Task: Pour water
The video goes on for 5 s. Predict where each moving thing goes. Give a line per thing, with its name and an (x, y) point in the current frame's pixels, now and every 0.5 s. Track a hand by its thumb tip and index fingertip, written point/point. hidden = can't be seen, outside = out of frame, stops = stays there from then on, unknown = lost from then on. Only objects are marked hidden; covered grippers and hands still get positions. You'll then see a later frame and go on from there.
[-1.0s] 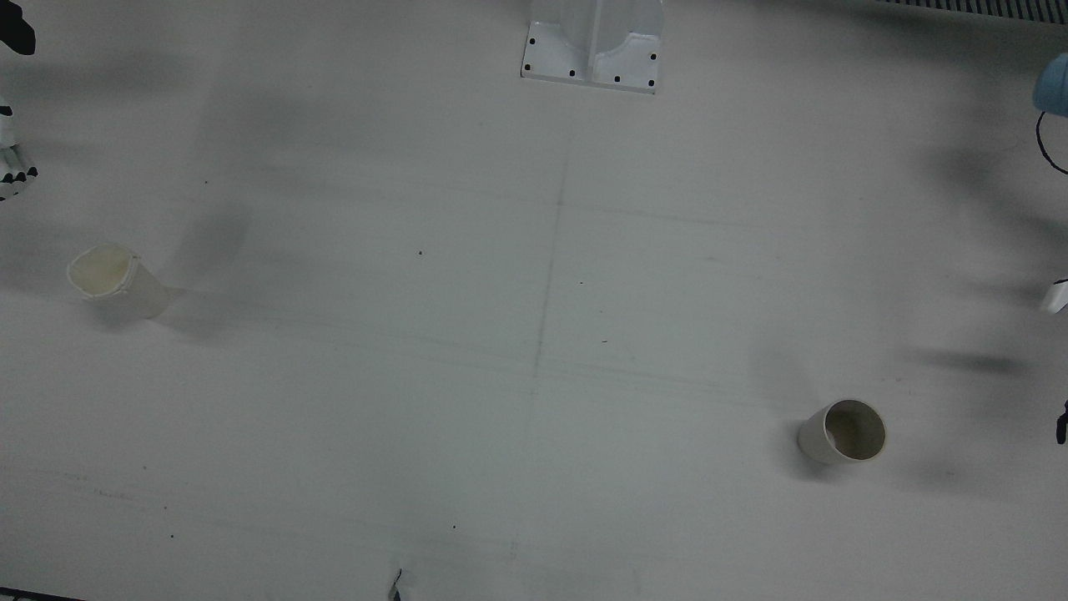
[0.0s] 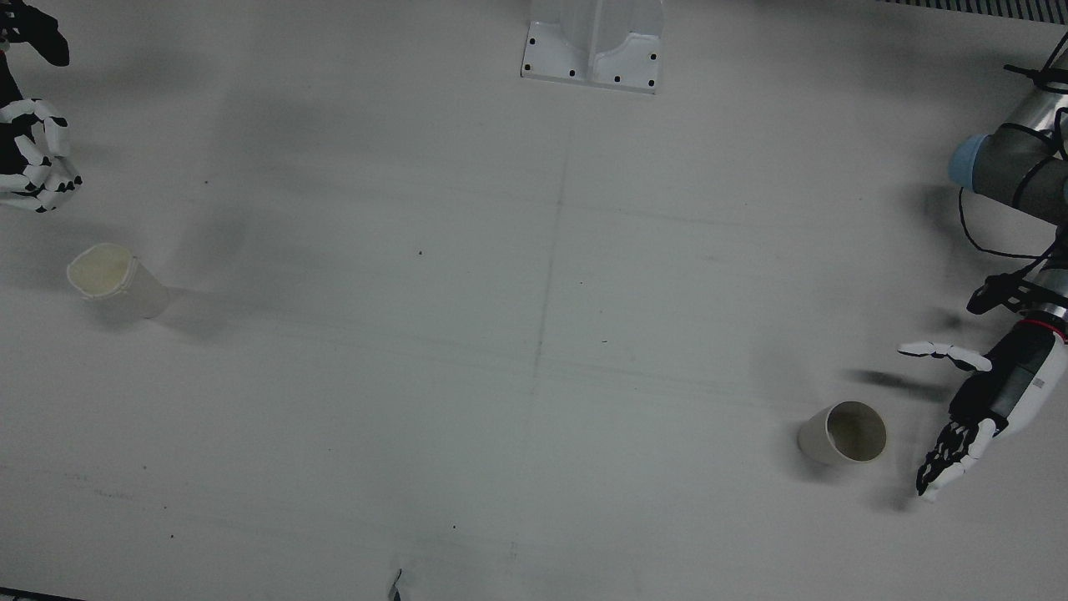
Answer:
white paper cup: (843, 434) (843, 434) (843, 434) (838, 434) (831, 434) (823, 434) (822, 421) (821, 407) (819, 392) (826, 376) (833, 367)
right robot hand: (899, 349)/(926, 494) (871, 361)/(895, 496) (843, 373)/(864, 498) (825, 383)/(841, 496) (811, 391)/(821, 492) (797, 400)/(801, 488) (793, 388)/(800, 463) (790, 374)/(800, 436) (786, 360)/(801, 409) (794, 344)/(810, 393) (801, 335)/(818, 385)

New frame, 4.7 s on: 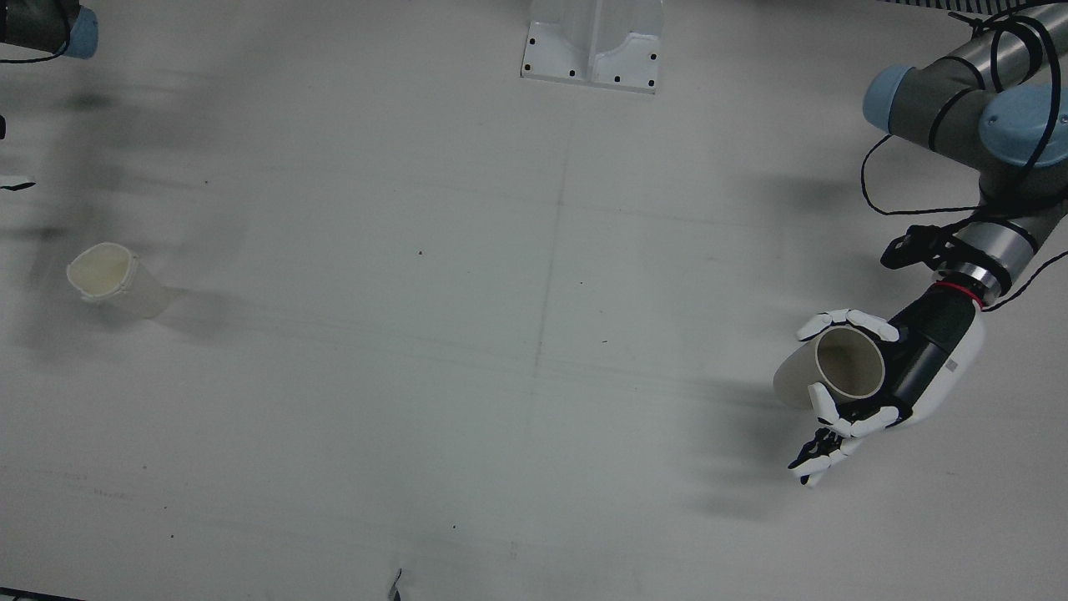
white paper cup: (829, 367) (836, 366) (842, 366) (849, 357) (848, 345) (721, 314) (595, 282) (580, 280) (604, 288) (691, 312) (863, 358)
translucent white plastic cup: (117, 282) (117, 284) (117, 285) (125, 276) (139, 265) (225, 231) (310, 197) (334, 185) (337, 181) (339, 179) hidden
left robot hand: outside outside (157, 264)/(110, 347) (164, 269)/(132, 315) (177, 273)/(159, 280) (268, 262)/(245, 251) (359, 252)/(332, 223) (376, 240)/(350, 209) (367, 229)/(345, 200) (362, 222)/(342, 195) outside
right robot hand: (798, 336)/(814, 386) (804, 334)/(822, 384) (810, 332)/(829, 382) (818, 324)/(836, 372) (819, 313)/(834, 360) (698, 280)/(698, 329) (578, 247)/(562, 297) (560, 245)/(544, 294) (578, 253)/(566, 301) (661, 278)/(660, 326) (833, 328)/(847, 373)

